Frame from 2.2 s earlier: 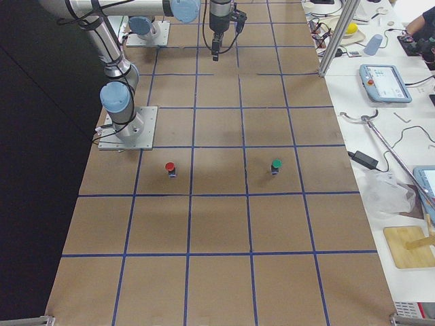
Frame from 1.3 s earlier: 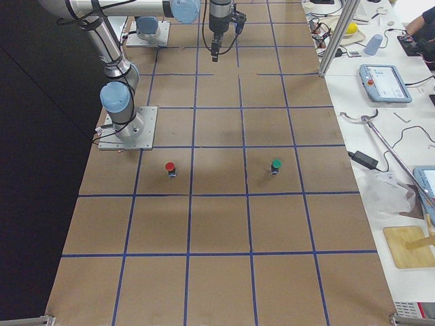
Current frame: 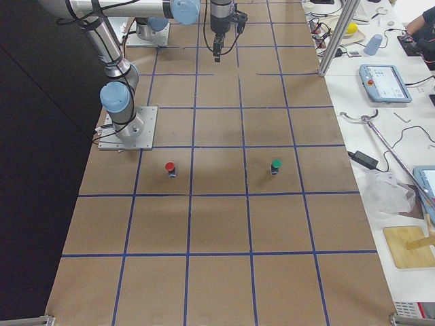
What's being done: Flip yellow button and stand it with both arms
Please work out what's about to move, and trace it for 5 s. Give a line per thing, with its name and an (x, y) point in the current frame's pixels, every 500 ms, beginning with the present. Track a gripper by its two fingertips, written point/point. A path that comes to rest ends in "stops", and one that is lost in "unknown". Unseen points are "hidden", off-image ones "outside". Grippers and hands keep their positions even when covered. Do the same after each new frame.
robot's left gripper: (219, 11)/(220, 17) (220, 13)/(221, 16) (225, 9)/(226, 11) (230, 13)/(230, 12) (230, 20)/(230, 15) (230, 13)/(229, 5) stops
robot's right gripper: (221, 49)/(217, 62) (221, 49)/(217, 62) (224, 51)/(218, 64) (227, 55)/(220, 68) (233, 44)/(222, 58) (242, 25)/(227, 38) (244, 12)/(227, 23) (239, 12)/(222, 22) (235, 11)/(218, 21) stops

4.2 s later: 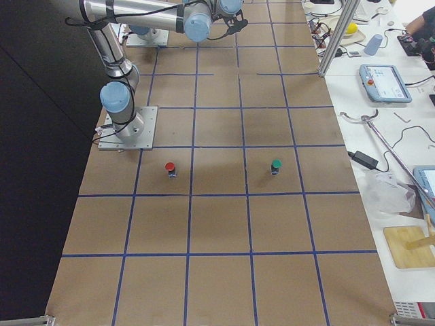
yellow push button: hidden hidden hidden hidden hidden hidden hidden hidden (235, 69) (234, 94) (233, 123)
robot's left gripper: (227, 13)/(226, 5) (227, 12)/(226, 4) (227, 11)/(226, 3) (227, 11)/(226, 2) (227, 11)/(226, 2) (227, 14)/outside (229, 13)/outside (233, 17)/(233, 2) (234, 18)/(235, 13) (236, 2)/(237, 6) outside
robot's right gripper: (234, 9)/(217, 19) (234, 10)/(218, 19) (232, 8)/(216, 18) (231, 6)/(217, 15) (228, 8)/(220, 13) (229, 8)/(221, 13) (233, 11)/(226, 15) (242, 30)/(235, 36) (236, 62)/(233, 70) (237, 91)/(239, 98) (233, 124)/(240, 130)

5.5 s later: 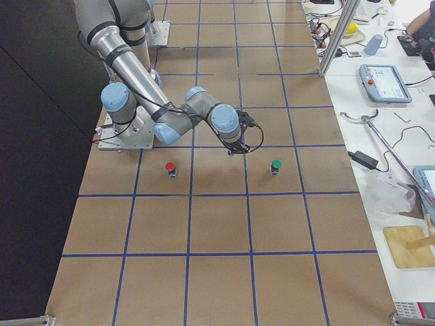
yellow push button: (232, 151) (229, 157) (227, 162) stops
robot's right gripper: (232, 145)/(240, 150) (230, 154)/(237, 157) (227, 156)/(235, 159) (227, 157)/(235, 160) (226, 158)/(236, 160) (221, 156)/(239, 163) (229, 152)/(242, 166) (235, 122)/(241, 139) (237, 78)/(233, 94) (222, 50)/(218, 63) (213, 49)/(208, 62)

